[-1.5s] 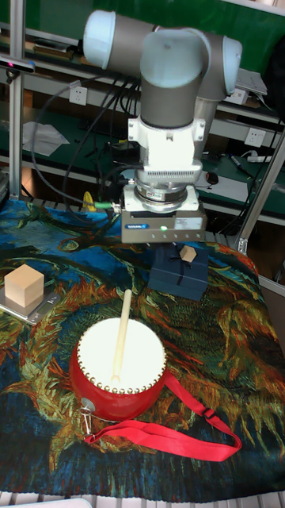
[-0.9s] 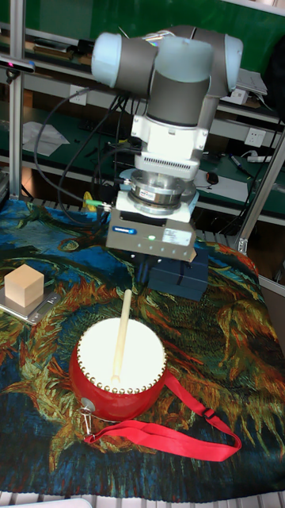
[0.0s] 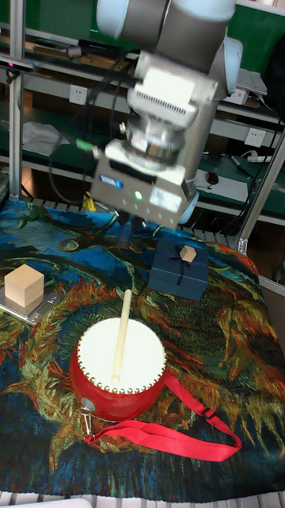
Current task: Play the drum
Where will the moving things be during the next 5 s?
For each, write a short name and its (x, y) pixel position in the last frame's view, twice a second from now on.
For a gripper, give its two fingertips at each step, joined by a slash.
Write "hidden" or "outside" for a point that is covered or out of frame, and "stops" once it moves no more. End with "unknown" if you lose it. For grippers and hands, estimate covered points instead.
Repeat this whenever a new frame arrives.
robot gripper: (121, 245)/(126, 246) (120, 239)/(130, 241) (119, 234)/(134, 236) (114, 234)/(142, 237) (108, 235)/(152, 240) (106, 240)/(158, 246) (108, 249)/(159, 255) (110, 258)/(160, 264) (105, 265)/(154, 271) (100, 268)/(149, 275) (97, 267)/(146, 275)

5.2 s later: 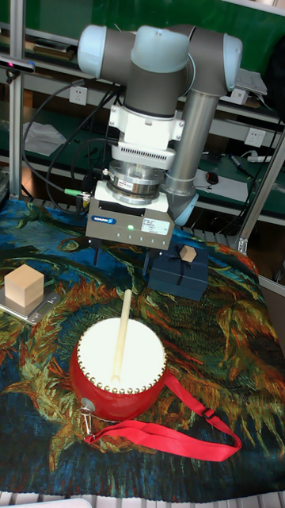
robot gripper: (95, 266)/(144, 275) (96, 266)/(145, 275) (97, 268)/(146, 276) (96, 265)/(145, 274) (95, 262)/(143, 271) (97, 260)/(145, 269) (99, 258)/(147, 266) (100, 269)/(146, 277) (100, 280)/(145, 287) (101, 292)/(145, 298) (103, 303)/(147, 308)

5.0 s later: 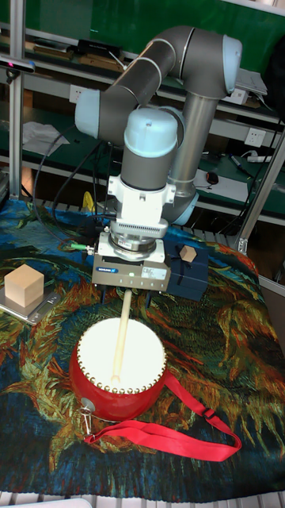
wooden drumstick: (122, 335) (122, 335) (122, 335) (122, 335) (121, 335) (120, 334) (120, 327) (122, 316) (126, 295) (131, 273) (131, 284)
robot gripper: (103, 303)/(147, 308) (104, 307)/(147, 312) (105, 310)/(147, 316) (109, 311)/(142, 315) (114, 311)/(136, 314) (118, 311)/(130, 313) (120, 304)/(129, 306) (121, 293)/(130, 295) (125, 273)/(135, 275) (130, 254)/(139, 255) (130, 264)/(139, 266)

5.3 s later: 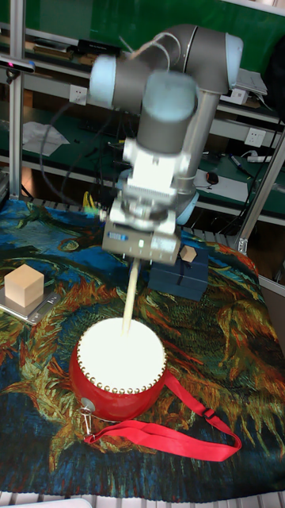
wooden drumstick: (131, 296) (129, 307) (129, 309) (130, 296) (130, 283) (130, 290) (127, 305) (122, 324) (121, 332) (119, 337) (123, 325)
robot gripper: (130, 275)/(139, 276) (126, 294)/(135, 296) (125, 299)/(134, 300) (125, 281)/(135, 283) (126, 264)/(136, 266) (125, 271)/(135, 273) (122, 285)/(132, 287) (118, 303)/(128, 305) (117, 310)/(126, 312) (116, 314)/(126, 316) (120, 303)/(130, 304)

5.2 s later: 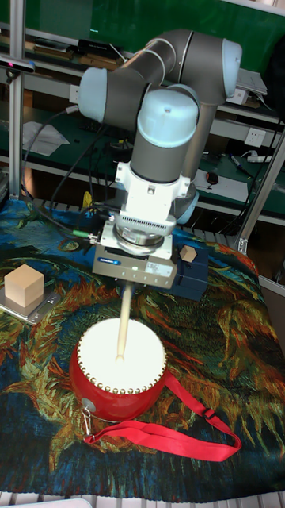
wooden drumstick: (125, 320) (126, 325) (127, 332) (128, 335) stops
robot gripper: (122, 298)/(132, 300) (123, 304)/(133, 305) (124, 311)/(134, 312) (124, 314)/(135, 316) (122, 315)/(134, 316) (121, 314)/(134, 316) (122, 311)/(135, 313) (123, 308)/(136, 309) (124, 304)/(137, 305) (124, 294)/(134, 295) (124, 282)/(130, 283)

